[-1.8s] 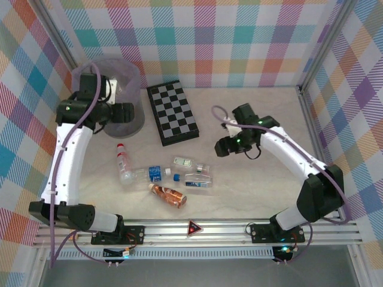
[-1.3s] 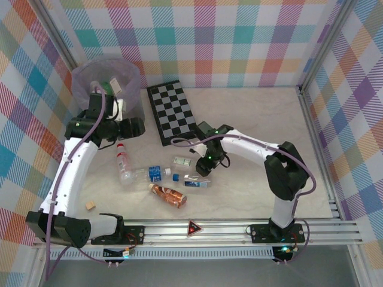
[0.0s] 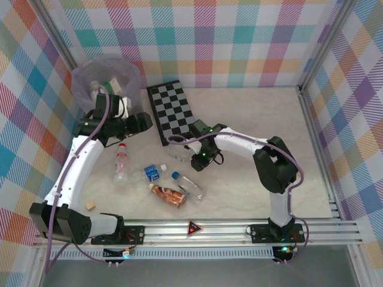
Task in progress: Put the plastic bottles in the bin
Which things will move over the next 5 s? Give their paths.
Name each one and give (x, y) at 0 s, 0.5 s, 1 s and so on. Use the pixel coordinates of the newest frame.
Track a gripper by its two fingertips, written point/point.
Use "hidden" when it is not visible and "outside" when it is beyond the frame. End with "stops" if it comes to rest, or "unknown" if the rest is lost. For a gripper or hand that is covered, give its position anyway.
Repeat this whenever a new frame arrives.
clear bottle with green and white label: (183, 154) (187, 124) (184, 113) (177, 104) (156, 82) (135, 59) (117, 68) (106, 79) stops
robot's left gripper: (134, 130)/(150, 123) (157, 122)/(169, 109) (179, 120)/(189, 108) (183, 117)/(190, 109) (184, 119)/(191, 111) (151, 74)/(159, 66) (90, 58)/(96, 48) (100, 79)/(105, 68) (99, 83)/(108, 67) (101, 82)/(112, 66) (89, 82)/(106, 67)
robot's right gripper: (197, 167)/(203, 162) (196, 145)/(202, 142) (189, 135)/(196, 132) (187, 134)/(194, 131) (190, 140)/(206, 134) (211, 134)/(229, 128) (216, 148)/(235, 142) (218, 150)/(236, 144) (211, 157)/(225, 151) (192, 183)/(207, 171) (189, 193)/(204, 182)

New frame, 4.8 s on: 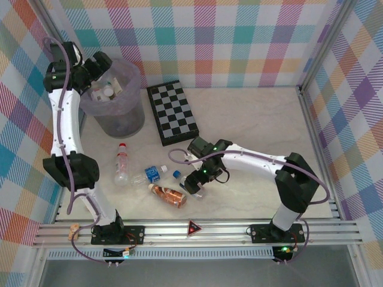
clear bottle with blue cap: (190, 185) (190, 184) (195, 174) (199, 149) (186, 144) (174, 169) (169, 173) (170, 173) (177, 166) (200, 140) (195, 131)
brown label bottle: (169, 196) (169, 196) (169, 196) (169, 196) (169, 196) (167, 198) (162, 205) stops
robot's left gripper: (92, 79)/(107, 63) (90, 90)/(107, 75) (101, 104)/(118, 89) (140, 111)/(154, 99) (170, 120)/(182, 108) (163, 124)/(176, 111) (146, 125)/(160, 112) (135, 128)/(149, 115) (135, 131)/(149, 117) (162, 127)/(174, 114) (184, 127)/(195, 114)
robot's right gripper: (191, 190)/(206, 179) (190, 193)/(202, 185) (195, 183)/(205, 177) (204, 159)/(215, 153) (191, 137)/(200, 131) (191, 148)/(202, 142) (174, 174)/(193, 173) (162, 180)/(181, 179) (171, 178)/(183, 177) (194, 151)/(203, 150) (191, 144)/(196, 144)

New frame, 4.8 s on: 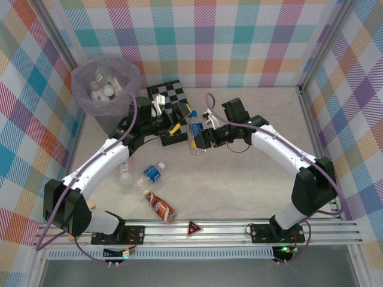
clear bottle with blue cap: (196, 133) (194, 127) (195, 125) (175, 98) (154, 75) (132, 73) (116, 71) (119, 73) stops
robot's left gripper: (180, 125)/(191, 112) (189, 129)/(199, 118) (193, 125)/(199, 118) (193, 120)/(199, 113) (134, 66)/(139, 57) (103, 68)/(108, 60) (103, 77)/(114, 65) (103, 79)/(115, 67) (104, 100)/(125, 92) (136, 178)/(157, 173) (148, 205)/(164, 193)
robot's right gripper: (192, 146)/(198, 145) (191, 139)/(195, 139) (191, 137)/(197, 137) (199, 132)/(208, 132) (214, 140)/(226, 140) (217, 149)/(230, 148) (218, 154)/(232, 153) (218, 153)/(232, 152) (219, 146)/(236, 147) (219, 141)/(236, 142) (219, 142)/(236, 143)

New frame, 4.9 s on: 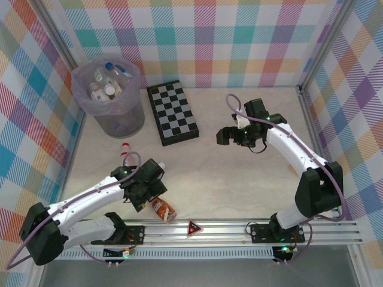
brown label bottle: (160, 207) (165, 203) (171, 195) (140, 139) (109, 83) (97, 82) (92, 93) (95, 92) (98, 91) stops
robot's left gripper: (145, 204)/(161, 193) (156, 206)/(168, 196) (164, 194)/(173, 188) (171, 134)/(181, 129) (108, 71)/(115, 63) (72, 81)/(79, 74) (80, 91)/(98, 84) (76, 85)/(95, 77) (93, 88)/(106, 84) (87, 83)/(107, 78) (104, 103)/(128, 102)
robot's right gripper: (219, 142)/(236, 143) (219, 142)/(237, 143) (219, 141)/(237, 143) (221, 141)/(239, 142) (222, 146)/(240, 148) (220, 148)/(238, 150) stops

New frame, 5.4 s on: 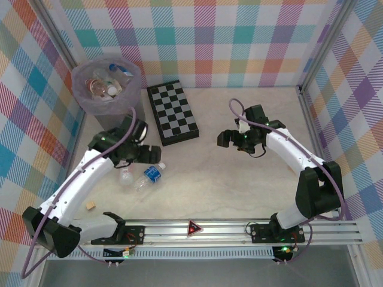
brown label bottle: (96, 87) (96, 87) (96, 87) (96, 87) (96, 87) (96, 87) hidden (96, 88) hidden hidden (86, 89)
blue label bottle with white cap: (150, 176) (150, 176) (151, 176) (156, 172) (154, 127) (143, 78) (108, 66) (112, 74) (110, 80) (111, 81) (113, 82)
robot's left gripper: (133, 153)/(155, 155) (134, 174)/(156, 173) (143, 177)/(160, 178) (149, 174)/(163, 174) (164, 135)/(177, 134) (130, 80)/(144, 77) (96, 64)/(108, 58) (108, 78)/(118, 72) (101, 86)/(114, 75) (95, 84)/(113, 71) (78, 77)/(102, 67)
robot's right gripper: (220, 144)/(237, 149) (219, 141)/(237, 146) (219, 142)/(237, 147) (219, 142)/(237, 147) (219, 144)/(237, 148) (222, 147)/(239, 151) (224, 150)/(243, 154) stops

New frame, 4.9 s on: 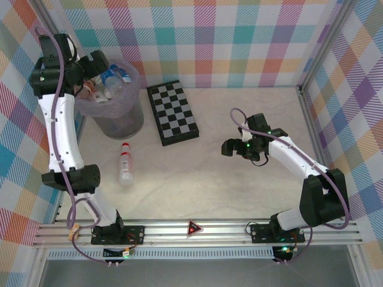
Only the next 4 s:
clear bottle with red cap: (126, 164) (126, 164) (126, 164) (126, 164) (127, 164) (122, 162) (108, 146) (97, 113) (96, 79)
robot's left gripper: (78, 74)/(101, 62) (96, 125)/(122, 118) (114, 168)/(136, 158) (119, 172)/(135, 163) (122, 172)/(133, 166) (122, 172)/(131, 166) (105, 156)/(113, 149) (94, 121)/(104, 113) (95, 87)/(103, 82)
robot's right gripper: (224, 152)/(243, 156) (225, 147)/(244, 151) (225, 141)/(243, 145) (225, 142)/(244, 146) (225, 143)/(244, 147) (225, 145)/(244, 148) (224, 145)/(242, 149) (226, 147)/(244, 151) (229, 145)/(248, 148)

